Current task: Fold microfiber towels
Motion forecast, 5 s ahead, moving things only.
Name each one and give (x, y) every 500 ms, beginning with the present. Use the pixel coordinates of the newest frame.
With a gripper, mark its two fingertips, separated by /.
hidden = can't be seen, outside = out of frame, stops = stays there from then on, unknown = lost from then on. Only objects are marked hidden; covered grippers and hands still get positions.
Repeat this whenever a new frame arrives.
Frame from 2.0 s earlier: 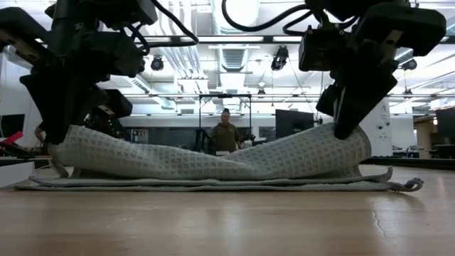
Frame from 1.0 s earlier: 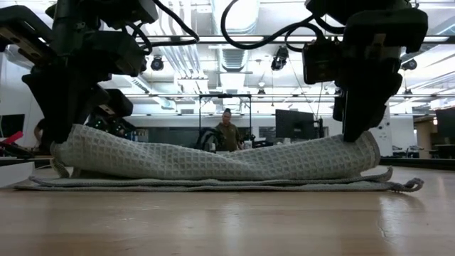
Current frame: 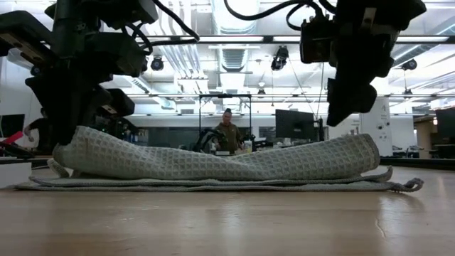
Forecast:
grey waffle-weave microfiber towel: (216, 166) (216, 166) (216, 166) (217, 166) (217, 165) (217, 164) (217, 164) (216, 164) (214, 164) (211, 169) (210, 175)
robot's left gripper: (69, 143)/(67, 143) (65, 142)/(63, 141) (63, 142)/(61, 141) (63, 142)/(61, 141) (63, 142)/(61, 141) (63, 142)/(61, 141) (63, 142)/(61, 141) (65, 144)/(58, 140) (72, 150)/(57, 138) (61, 141)/(41, 119) (100, 146)/(90, 132)
robot's right gripper: (332, 114)/(330, 124) (311, 114)/(312, 119) (328, 126)/(330, 130) (337, 126)/(337, 131) (345, 146)/(345, 150) (365, 140)/(362, 147) (316, 105)/(317, 110) (323, 100)/(324, 102) (325, 103)/(327, 105) (322, 103)/(323, 105) (322, 106)/(324, 108)

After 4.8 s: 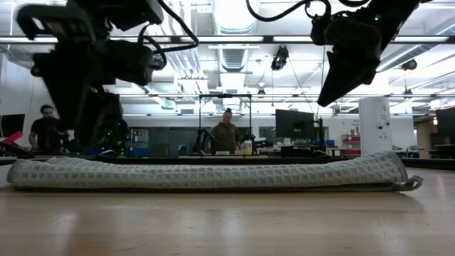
robot's left gripper: (84, 144)/(72, 128) (102, 146)/(88, 134) (97, 149)/(78, 137) (152, 74)/(141, 60) (139, 76)/(128, 58) (137, 75)/(125, 56) (118, 95)/(105, 76) (83, 105)/(69, 79) (66, 118)/(55, 94) (62, 119)/(55, 95) (59, 123)/(51, 99)
robot's right gripper: (320, 105)/(321, 106) (329, 106)/(330, 109) (330, 111)/(331, 112) (314, 89)/(315, 90) (312, 30)/(313, 32) (317, 16)/(317, 19) (316, 19)/(316, 21) (320, 26)/(320, 29) (345, 67)/(344, 71) (366, 76)/(364, 81) (372, 116)/(369, 120)

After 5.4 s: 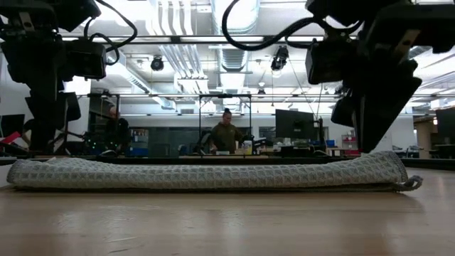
robot's left gripper: (58, 124)/(50, 101) (58, 124)/(50, 100) (57, 124)/(49, 101) (57, 124)/(49, 101) (58, 124)/(49, 101) (58, 124)/(49, 101) (58, 124)/(49, 101) (58, 124)/(49, 101) (60, 124)/(51, 102) (60, 124)/(52, 102) (44, 129)/(35, 107)
robot's right gripper: (367, 148)/(365, 151) (380, 162)/(379, 163) (391, 160)/(389, 161) (381, 155)/(379, 157) (384, 163)/(382, 165) (385, 167)/(383, 169) (388, 174)/(385, 176) (396, 183)/(393, 185) (390, 181)/(388, 183) stops

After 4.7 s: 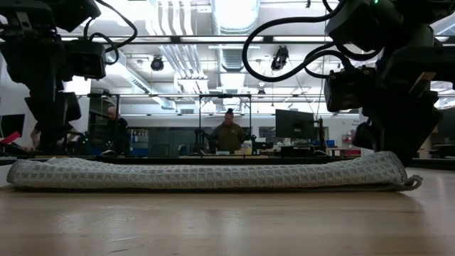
robot's left gripper: (57, 124)/(48, 101) (41, 130)/(30, 106) (52, 135)/(61, 110) (39, 135)/(61, 112) (33, 148)/(63, 129) (31, 169)/(64, 150) (26, 185)/(60, 169) (25, 192)/(59, 176) (26, 191)/(56, 177) (42, 186)/(47, 183) (58, 179)/(58, 179)

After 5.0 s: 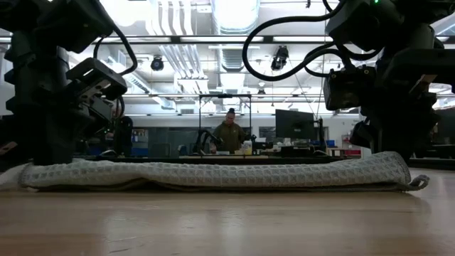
grey waffle-weave microfiber towel: (216, 175) (218, 173) (220, 172) (223, 170) (228, 168) (236, 166) (242, 165) (247, 164) (258, 163) (269, 162) (278, 160)
robot's left gripper: (58, 179)/(58, 179) (71, 163)/(72, 162) (76, 155)/(77, 154) (88, 126)/(88, 126) (109, 113)/(109, 113) (130, 101)/(130, 101) (136, 102)/(136, 102) (166, 98)/(166, 98) (202, 99)/(202, 99) (227, 102)/(227, 102) (255, 101)/(255, 101)
robot's right gripper: (384, 182)/(382, 183) (381, 180)/(378, 182) (380, 179)/(378, 181) (380, 180)/(378, 181) (381, 180)/(379, 182) (379, 180)/(377, 181) (378, 179)/(376, 180) stops

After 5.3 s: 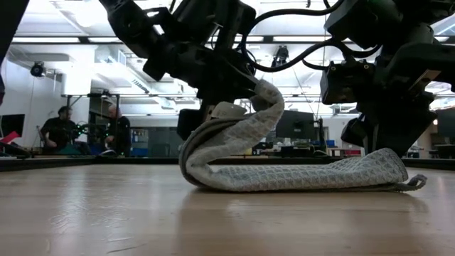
grey waffle-weave microfiber towel: (282, 159) (283, 156) (284, 154) (285, 153) (288, 153) (291, 152) (294, 152) (297, 154) (304, 167) (307, 168) (307, 168)
robot's left gripper: (267, 96)/(267, 96) (270, 95)/(270, 95) (272, 91)/(272, 91) (274, 88)/(274, 88) (280, 93)/(280, 93) (285, 93)/(285, 92) (291, 79)/(291, 78) (292, 87)/(294, 79) (292, 98)/(296, 72) (291, 98)/(297, 71) (289, 101)/(294, 74)
robot's right gripper: (376, 178)/(374, 179) (369, 173)/(367, 175) (364, 171)/(362, 173) (356, 162)/(354, 163) (355, 159)/(354, 161) (355, 160)/(354, 161) (355, 160)/(354, 161) (356, 160)/(354, 161) (356, 160)/(354, 161) (374, 171)/(373, 172) (336, 114)/(336, 116)

